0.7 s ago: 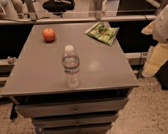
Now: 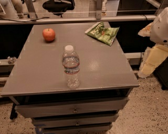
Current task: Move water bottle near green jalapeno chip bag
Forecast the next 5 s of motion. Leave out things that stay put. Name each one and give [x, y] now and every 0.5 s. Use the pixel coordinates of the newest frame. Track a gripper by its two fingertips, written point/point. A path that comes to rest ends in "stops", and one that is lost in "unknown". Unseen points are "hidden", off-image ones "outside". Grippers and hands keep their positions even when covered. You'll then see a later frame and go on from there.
clear plastic water bottle: [71, 67] [71, 67] [71, 67] [71, 67] [71, 67] [71, 67] [71, 67] [75, 63] [88, 52] [91, 47] [98, 34]
white gripper with yellow fingers: [139, 34]/[139, 76] [124, 40]/[123, 78] [113, 45]/[110, 81] [103, 48]/[97, 83] [91, 50]/[82, 87] [81, 51]/[70, 84] [73, 55]/[62, 75] [76, 52]/[68, 66] [90, 42]/[82, 56] [92, 36]/[84, 50] [100, 24]/[92, 37]

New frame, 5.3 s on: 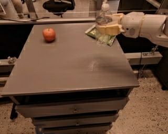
clear plastic water bottle: [103, 25] [113, 21] [120, 23] [120, 28] [120, 30] [121, 31] stops
white gripper with yellow fingers: [106, 16]/[97, 28] [115, 12]/[107, 23] [122, 14]/[114, 24] [123, 19]/[115, 29] [123, 22]/[115, 31] [124, 23]/[115, 32] [124, 24]/[115, 32] [124, 25]/[115, 33] [124, 26]/[115, 33] [127, 26]/[115, 37] [132, 24]/[115, 41]

